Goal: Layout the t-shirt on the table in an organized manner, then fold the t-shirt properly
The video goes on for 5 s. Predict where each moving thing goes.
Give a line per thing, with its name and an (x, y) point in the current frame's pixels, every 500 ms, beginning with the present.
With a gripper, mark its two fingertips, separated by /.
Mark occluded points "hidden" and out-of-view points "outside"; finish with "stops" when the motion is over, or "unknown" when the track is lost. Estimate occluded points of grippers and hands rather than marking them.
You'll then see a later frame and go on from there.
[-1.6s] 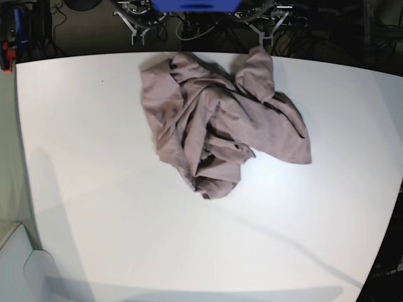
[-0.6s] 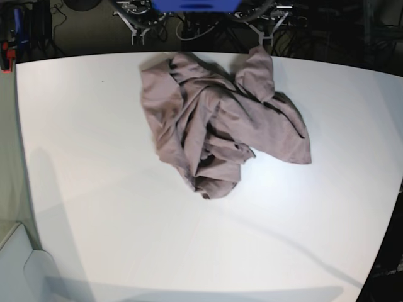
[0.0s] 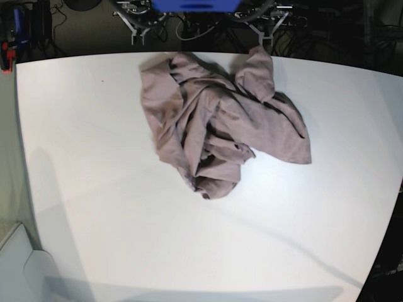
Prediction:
robot's left gripper: (254, 23)/(254, 23) (254, 23)/(254, 23) (254, 23)/(254, 23) (254, 23)/(254, 23) (255, 8)/(255, 8) outside outside outside outside (270, 3)/(270, 3) (280, 12)/(280, 12)
robot's right gripper: (150, 28)/(149, 28) (150, 28)/(149, 28) (150, 28)/(149, 28) (150, 28)/(149, 28) (140, 13)/(139, 13) (138, 8)/(137, 8) (120, 1)/(119, 1) outside outside outside (68, 8)/(67, 8)

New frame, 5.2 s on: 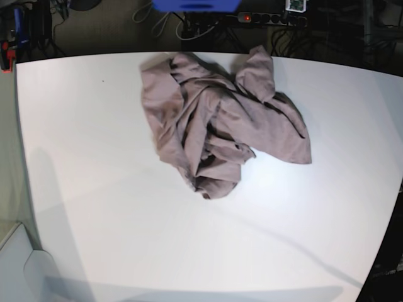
mauve t-shirt: (220, 120) (220, 120) (220, 120) (220, 120) (220, 120) (220, 120) (220, 120) (220, 120) (220, 122) (214, 138) (187, 182)
robot's left gripper: (283, 16)/(283, 16) (317, 34)/(317, 34) (338, 62)/(338, 62) (375, 73)/(375, 73) (370, 80)/(370, 80) (338, 95)/(338, 95) (336, 98)/(336, 98) (337, 97)/(337, 97) (337, 97)/(337, 97) (337, 92)/(337, 92) (335, 88)/(335, 88)
robot's right gripper: (67, 18)/(66, 18) (62, 42)/(61, 43) (104, 101)/(104, 101) (123, 140)/(118, 141) (164, 153)/(151, 157) (170, 168)/(155, 172) (184, 160)/(167, 166) (182, 162)/(167, 167) (183, 155)/(181, 156) (153, 219)/(151, 220) (111, 288)/(109, 288)

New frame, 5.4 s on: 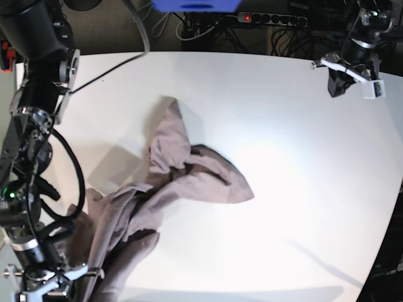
mauve t-shirt: (149, 204) (151, 206) (139, 190) (136, 181) (132, 181) (132, 181) (132, 181) (141, 183) (172, 193) (217, 211) (225, 213)
robot's left gripper: (332, 96)/(332, 96) (332, 100)/(332, 100) (316, 108)/(316, 108) (303, 145)/(297, 145) (293, 183)/(285, 185) (262, 190)/(239, 195) (235, 199)/(209, 200) (231, 195)/(230, 196) (274, 229)/(273, 229) (313, 264)/(311, 264) (322, 280)/(317, 281)
robot's right gripper: outside outside (42, 273)/(41, 273) (49, 221)/(29, 218) (72, 151)/(53, 149) (77, 138)/(58, 136) (80, 137)/(62, 134) (82, 131)/(63, 128) (156, 123)/(136, 125) (162, 123)/(141, 125) (162, 123)/(141, 125)

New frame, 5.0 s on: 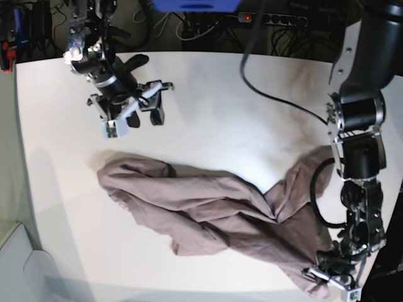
mauve t-shirt: (225, 213) (223, 209) (223, 209) (223, 209) (223, 209) (223, 209) (228, 207) (247, 197) (266, 183) (265, 180) (260, 182)
robot's left gripper: (322, 280)/(317, 281) (331, 285)/(318, 288) (348, 174)/(335, 177) (348, 144)/(336, 148) (343, 155)/(331, 159) (329, 161)/(310, 166) (322, 150)/(321, 150) (370, 156)/(369, 157) (387, 152)/(386, 152) (400, 151)/(399, 151) outside/(402, 156)
robot's right gripper: (162, 123)/(141, 125) (162, 123)/(141, 125) (161, 129)/(140, 131) (160, 134)/(140, 136) (160, 131)/(136, 133) (158, 135)/(133, 139) (127, 167)/(104, 169) (131, 168)/(110, 168) (144, 173)/(128, 174) (114, 191)/(113, 191) (99, 203)/(99, 203)

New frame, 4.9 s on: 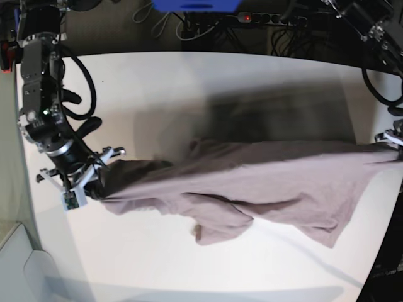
mauve t-shirt: (258, 182) (268, 180) (273, 181) (272, 179) (273, 178) (273, 178) (273, 177) (273, 177) (273, 177) (277, 176) (259, 162)
robot's left gripper: outside/(402, 156) (402, 150)/(400, 150) (400, 143)/(399, 143) (395, 139)/(394, 139) (395, 139)/(394, 139) (395, 140)/(394, 140) (391, 138)/(390, 138) (389, 138)/(388, 138) (389, 137)/(388, 138) (391, 138)/(390, 138) (392, 135)/(391, 135)
robot's right gripper: (102, 197)/(101, 197) (126, 233)/(125, 234) (181, 262)/(181, 262) (200, 232)/(199, 232) (208, 233)/(198, 237) (165, 200)/(147, 205) (167, 171)/(150, 174) (174, 176)/(157, 179) (167, 177)/(166, 177) (146, 200)/(145, 200) (129, 136)/(128, 136)

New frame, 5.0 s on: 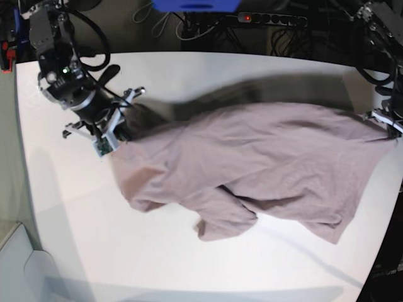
mauve t-shirt: (259, 162) (256, 148) (258, 143) (262, 140) (261, 138) (259, 136) (259, 136) (259, 136) (259, 136) (242, 143) (225, 149)
robot's left gripper: (392, 135)/(391, 135) (393, 136)/(392, 136) outside/(402, 131) (402, 130)/(402, 130) (399, 116)/(398, 117) (395, 101)/(394, 102) (384, 91)/(383, 92) (381, 91)/(380, 91) (381, 91)/(380, 91) (381, 91)/(380, 91) (372, 89)/(371, 89)
robot's right gripper: (129, 136)/(128, 136) (144, 92)/(143, 93) (181, 48)/(181, 49) (182, 60)/(182, 62) (144, 88)/(136, 103) (152, 175)/(141, 188) (206, 217)/(195, 224) (215, 203)/(204, 209) (221, 178)/(211, 185) (205, 194)/(203, 194) (125, 230)/(124, 230)

